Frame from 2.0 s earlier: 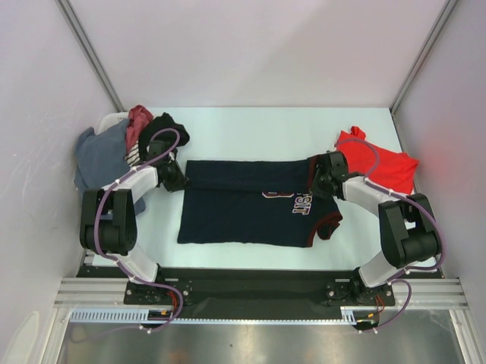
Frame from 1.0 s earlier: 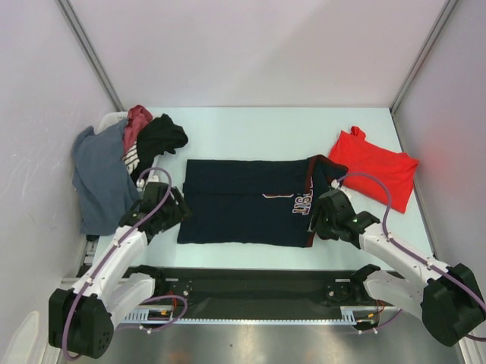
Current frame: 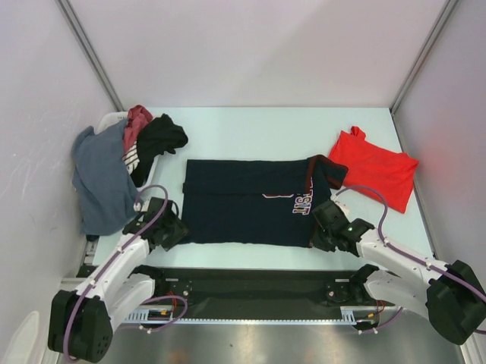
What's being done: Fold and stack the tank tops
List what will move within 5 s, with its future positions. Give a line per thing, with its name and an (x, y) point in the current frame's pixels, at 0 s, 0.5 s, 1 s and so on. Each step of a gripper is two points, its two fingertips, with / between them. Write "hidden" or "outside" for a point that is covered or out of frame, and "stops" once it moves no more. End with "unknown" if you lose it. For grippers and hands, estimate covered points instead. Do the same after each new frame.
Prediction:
navy tank top with dark red trim: (257, 201) (257, 199) (257, 197) (259, 192) (261, 188) (261, 187) (261, 187) (261, 187) (261, 187) (255, 189) (244, 185)
robot's left gripper: (177, 242)/(187, 232) (181, 245)/(181, 244) (182, 225)/(182, 225) (182, 194)/(182, 194) (184, 181)/(184, 181) (185, 173)/(185, 173) (175, 180)/(189, 169) (179, 187)/(193, 179) (189, 178)/(189, 178) (184, 196)/(184, 196) (179, 214)/(179, 214)
robot's right gripper: (311, 244)/(311, 244) (311, 243)/(311, 243) (308, 221)/(308, 221) (312, 190)/(312, 190) (308, 173)/(308, 173) (308, 172)/(308, 172) (306, 173)/(317, 178) (311, 182)/(323, 187) (311, 222)/(319, 224) (314, 205)/(318, 207) (301, 177)/(304, 179)

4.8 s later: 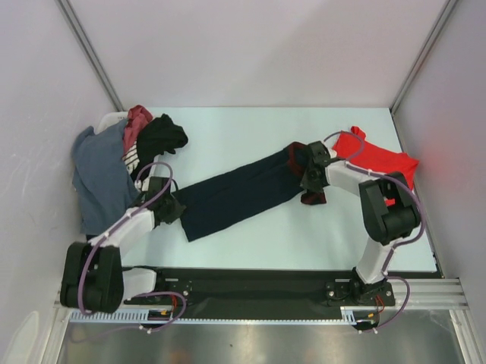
navy tank top with dark red trim: (247, 191) (238, 175) (240, 177) (240, 177) (242, 177) (263, 181) stops
robot's left gripper: (181, 213)/(181, 213) (198, 224)/(198, 224) (204, 234)/(204, 234) (199, 234)/(199, 234) (206, 234)/(206, 234) (249, 248)/(249, 248) (232, 258)/(250, 249) (234, 244)/(252, 242) (233, 244)/(249, 243) (241, 250)/(253, 252) (254, 247)/(265, 250)
robot's right gripper: (305, 188)/(309, 190) (286, 135)/(299, 142) (291, 130)/(308, 139) (272, 156)/(285, 163) (283, 157)/(283, 157) (297, 148)/(297, 148) (297, 143)/(303, 146) (287, 133)/(299, 137) (268, 141)/(280, 142) (274, 146)/(274, 146) (272, 137)/(272, 137)

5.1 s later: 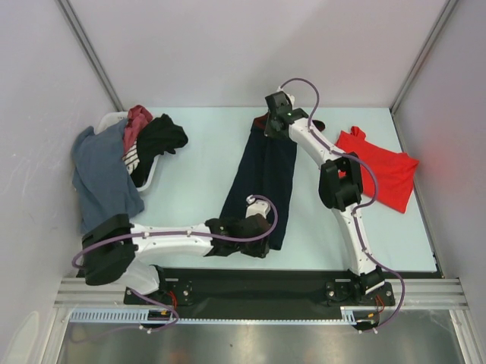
robot's left gripper: (257, 247)/(268, 250) (258, 249)/(266, 251) (263, 245)/(263, 245) (266, 247)/(266, 247) (251, 234)/(251, 234) (242, 238)/(242, 238) (236, 236)/(237, 236) (222, 229)/(239, 232) (217, 224)/(241, 229) (228, 224)/(236, 226) (238, 243)/(238, 243)
robot's right gripper: (271, 136)/(271, 136) (271, 139)/(271, 139) (271, 140)/(271, 140) (274, 140)/(274, 140) (272, 136)/(272, 136) (269, 131)/(269, 131) (265, 130)/(271, 133) (268, 141)/(280, 145) (277, 143)/(292, 149) (285, 144)/(298, 152) (286, 148)/(299, 157)

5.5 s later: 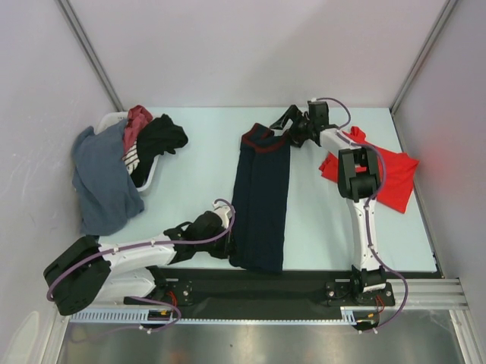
navy tank top with dark red trim: (261, 199) (261, 197) (260, 196) (260, 196) (260, 196) (260, 196) (259, 194) (257, 189) (257, 189) (256, 187) (256, 185)
robot's left gripper: (238, 254)/(238, 254) (234, 253)/(240, 254) (207, 235)/(230, 234) (217, 159)/(238, 153) (233, 132)/(247, 126) (241, 140)/(249, 136) (246, 133)/(246, 133) (237, 122)/(244, 118) (237, 110)/(248, 104) (240, 129)/(243, 128) (241, 124)/(241, 124)
robot's right gripper: (271, 128)/(283, 141) (272, 111)/(281, 123) (284, 110)/(297, 121) (294, 105)/(309, 115) (292, 114)/(306, 123) (292, 119)/(306, 129) (291, 120)/(304, 130) (287, 122)/(301, 133) (281, 131)/(294, 140) (281, 131)/(293, 140) (278, 131)/(284, 136)

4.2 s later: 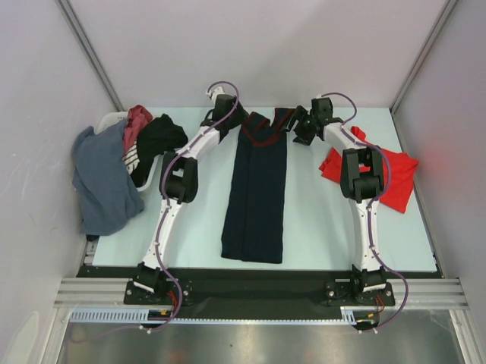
navy tank top with dark red trim: (257, 189) (256, 186) (255, 184) (255, 183) (255, 183) (255, 183) (255, 183) (255, 183) (257, 180) (259, 170) (258, 160)
robot's left gripper: (237, 121)/(248, 115) (242, 128)/(242, 128) (240, 121)/(240, 121) (225, 131)/(242, 120) (206, 174)/(226, 164) (206, 237)/(226, 233) (215, 244)/(229, 242) (221, 252)/(225, 251) (224, 257)/(224, 257) (233, 217)/(233, 217) (227, 179)/(227, 179)
robot's right gripper: (281, 131)/(293, 140) (280, 130)/(292, 138) (277, 133)/(278, 134) (272, 125)/(281, 137) (275, 174)/(290, 181) (278, 236)/(293, 237) (280, 253)/(282, 253) (282, 254)/(282, 254) (285, 255)/(285, 255) (289, 212)/(289, 212) (285, 170)/(285, 170)

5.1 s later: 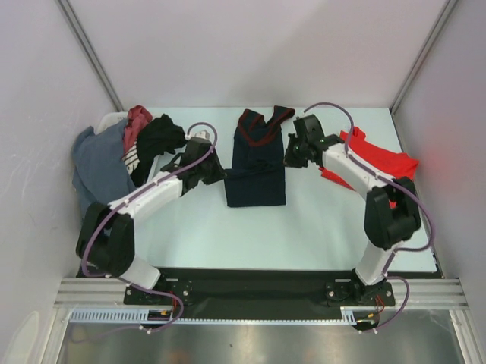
navy tank top with dark red trim: (258, 159) (259, 155) (259, 153) (259, 153) (259, 153) (259, 154) (259, 155) (260, 166) (262, 189) (261, 199) (261, 199)
robot's left gripper: (227, 175)/(227, 175) (236, 158)/(236, 158) (234, 153)/(234, 153) (218, 167)/(236, 159) (225, 182)/(240, 178) (229, 187)/(241, 184) (233, 192)/(238, 191) (234, 197)/(234, 197) (235, 237)/(235, 237) (213, 249)/(228, 249) (242, 236)/(256, 238)
robot's right gripper: (284, 164)/(284, 164) (285, 157)/(285, 157) (282, 147)/(282, 147) (284, 169)/(298, 174) (277, 179)/(290, 183) (275, 187)/(278, 188) (280, 196)/(280, 196) (283, 200)/(283, 200) (292, 235)/(292, 235) (295, 238)/(311, 241) (290, 183)/(309, 196)

